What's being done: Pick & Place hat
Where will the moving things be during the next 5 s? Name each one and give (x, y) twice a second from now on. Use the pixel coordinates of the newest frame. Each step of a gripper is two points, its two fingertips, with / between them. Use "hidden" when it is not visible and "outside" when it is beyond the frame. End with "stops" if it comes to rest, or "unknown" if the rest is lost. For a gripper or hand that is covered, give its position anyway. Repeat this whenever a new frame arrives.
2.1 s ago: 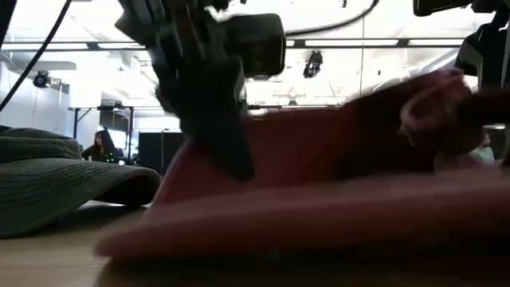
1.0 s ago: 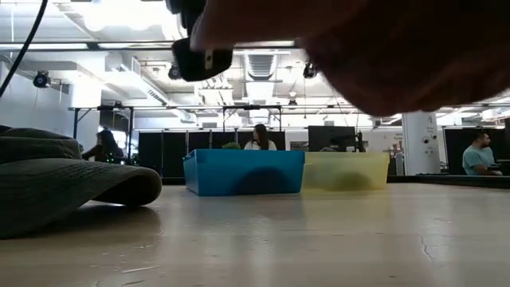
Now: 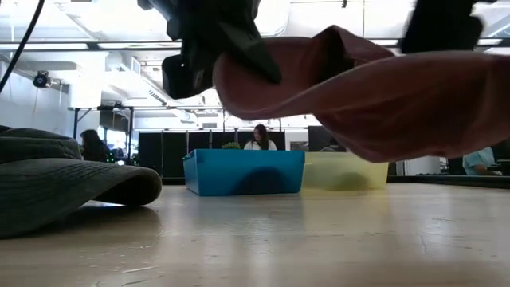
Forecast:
red baseball cap: (379, 96) (388, 66) (391, 67) (380, 87) (385, 84) (379, 86) (361, 96) (380, 74) (374, 55) (347, 47) (333, 36)
robot's left gripper: (277, 80)/(277, 80) (291, 59)/(292, 59) (288, 65)/(288, 64) (280, 73)/(280, 72) (286, 64)/(287, 63) (290, 58)/(291, 57) (278, 76)/(278, 75) (296, 74)/(297, 73) (316, 43)/(317, 42) (300, 53)/(300, 53) (302, 26)/(303, 25)
robot's right gripper: (406, 55)/(407, 74) (341, 87)/(347, 102) (362, 72)/(362, 88) (424, 64)/(416, 79) (392, 88)/(386, 106) (348, 80)/(347, 94) (400, 34)/(391, 51) outside outside outside/(438, 28) (353, 6)/(372, 33)

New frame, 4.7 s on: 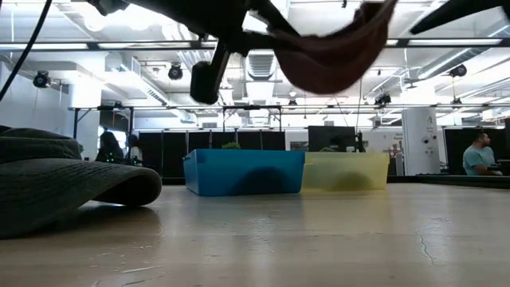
red baseball cap: (335, 44) (332, 31) (329, 24) (321, 39) (288, 73) (258, 113) (245, 128) (239, 130) (234, 136) (223, 147) (224, 147)
robot's left gripper: (300, 45)/(300, 44) (305, 19)/(305, 18) (308, 28)/(310, 19) (212, 65)/(227, 46) (136, 51)/(146, 33) (112, 87)/(122, 73) (105, 88)/(113, 72) (109, 80)/(117, 63) (117, 70)/(126, 50) (131, 106)/(145, 91) (160, 131)/(172, 124)
robot's right gripper: (386, 2)/(407, 33) (344, 6)/(360, 28) (342, 14)/(342, 15) (344, 35)/(345, 35) (299, 76)/(299, 76) (278, 108)/(278, 108) (259, 120)/(259, 120) (260, 116)/(258, 109) (262, 103)/(259, 97) (261, 91)/(264, 87) (259, 82)/(264, 79)

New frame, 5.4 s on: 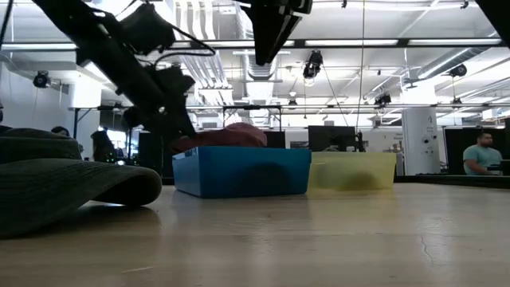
dark green baseball cap: (56, 179) (56, 179) (56, 179) (56, 179) (56, 179) (55, 181) (60, 175) (73, 155) (136, 109) (211, 56) (258, 49)
blue plastic bin: (241, 172) (235, 172) (231, 172) stops
robot's left gripper: (183, 139)/(193, 135) (206, 149)/(216, 147) (173, 126)/(182, 122) (100, 89)/(105, 71) outside outside outside (54, 172)/(57, 141) (82, 3)/outside outside outside
robot's right gripper: (262, 65)/(268, 63) (263, 65)/(268, 63) (264, 71)/(268, 69) (226, 87)/(233, 94) (173, 135)/(194, 152) (142, 134)/(160, 165) (150, 148)/(171, 181) (146, 150)/(168, 184) (197, 69)/(197, 71) outside (416, 1)/outside

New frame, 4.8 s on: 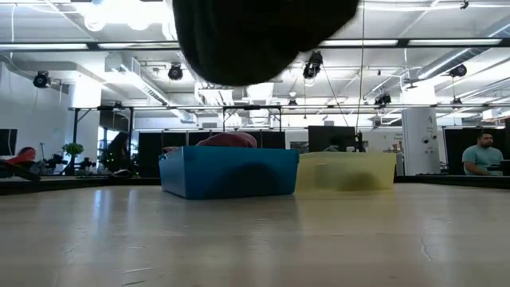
dark green baseball cap: (257, 24) (261, 88) (229, 44) (228, 35) (224, 32) (220, 32) (210, 31) (194, 29) (193, 23) (188, 24) (150, 56)
robot's left gripper: outside (284, 32)/outside (315, 74)/(341, 36) outside (142, 56)/(148, 39) (192, 15)/outside outside outside (131, 65)/(129, 57) (190, 17)/outside (215, 66)/(230, 38)
robot's right gripper: outside (409, 17)/(408, 16) outside outside outside outside outside outside outside outside outside

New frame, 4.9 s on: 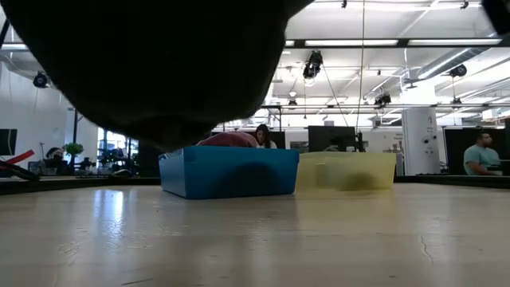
dark green baseball cap: (151, 52) (143, 72) (142, 92) (143, 100) (148, 107) (155, 120) (147, 108) (147, 100) (142, 110) (138, 114) (131, 107)
robot's left gripper: (211, 38)/(223, 3) (259, 87)/(280, 61) (246, 67)/(255, 53) (151, 85)/(141, 71) (204, 117)/(206, 84) (212, 56)/(217, 33) (178, 139)/(177, 123) (226, 153)/(233, 137) (184, 80)/(186, 60) (141, 122)/(137, 109) (165, 177)/(162, 161)
robot's right gripper: outside (302, 10)/(301, 9) (301, 56)/(300, 55) (301, 57)/(300, 56) (296, 60)/(296, 59) (301, 89)/(301, 88) (294, 80)/(293, 79) (268, 84)/(268, 83) (264, 97)/(263, 96) (262, 93)/(261, 92) (259, 94)/(258, 93)

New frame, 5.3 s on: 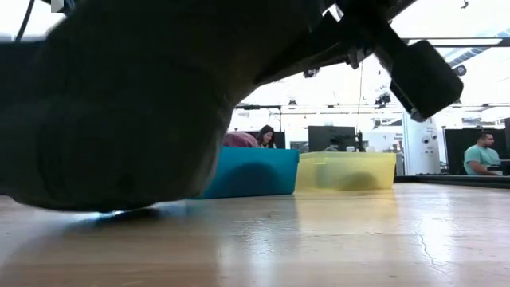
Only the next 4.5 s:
dark green baseball cap: (124, 100) (150, 66) (181, 41) (231, 46) (282, 51) (305, 88) (322, 133) (326, 144) (328, 146) (329, 147)
robot's left gripper: (204, 124)/(206, 95) (184, 29)/outside outside outside outside (161, 38)/(161, 30) (163, 26)/(165, 15) (168, 28)/(171, 18) (176, 25)/(179, 16) (207, 30)/(209, 20)
robot's right gripper: (256, 87)/(255, 86) (262, 72)/(261, 71) outside outside (309, 3)/(310, 3) (332, 85)/(332, 85) (332, 119)/(333, 120) (325, 144)/(326, 145) (313, 138)/(326, 151) (357, 121)/(375, 131)

